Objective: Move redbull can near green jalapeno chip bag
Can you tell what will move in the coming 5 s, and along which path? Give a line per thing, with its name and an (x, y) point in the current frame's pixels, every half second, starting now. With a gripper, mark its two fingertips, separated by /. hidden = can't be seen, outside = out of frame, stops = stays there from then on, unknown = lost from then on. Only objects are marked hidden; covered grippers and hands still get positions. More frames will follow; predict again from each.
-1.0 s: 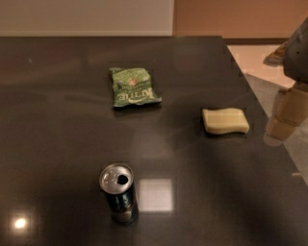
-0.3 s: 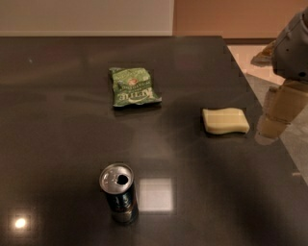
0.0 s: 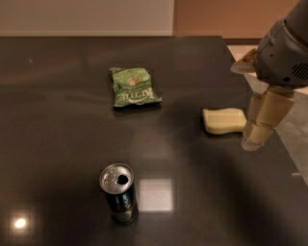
Red Bull can: (120, 194) (120, 194) (120, 194) (120, 194) (120, 194) (120, 191) (119, 185) (118, 178) (119, 152) (129, 121) (144, 100)
robot gripper: (232, 70)/(249, 148) (198, 88)/(225, 173) (166, 108)/(199, 198) (136, 125)/(173, 220) (118, 132)/(156, 229) (108, 138)/(143, 228) (107, 146)/(132, 210) (106, 154)/(120, 192) (110, 133)/(116, 159) (123, 101)/(124, 123) (138, 82)/(139, 101)

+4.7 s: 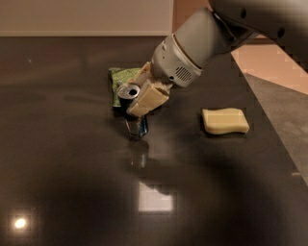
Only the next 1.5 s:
Red Bull can: (133, 111) (149, 95) (155, 92) (155, 94)
robot gripper: (127, 92)/(128, 112) (144, 78)/(144, 95) (152, 76)/(150, 91) (154, 79)/(151, 93)

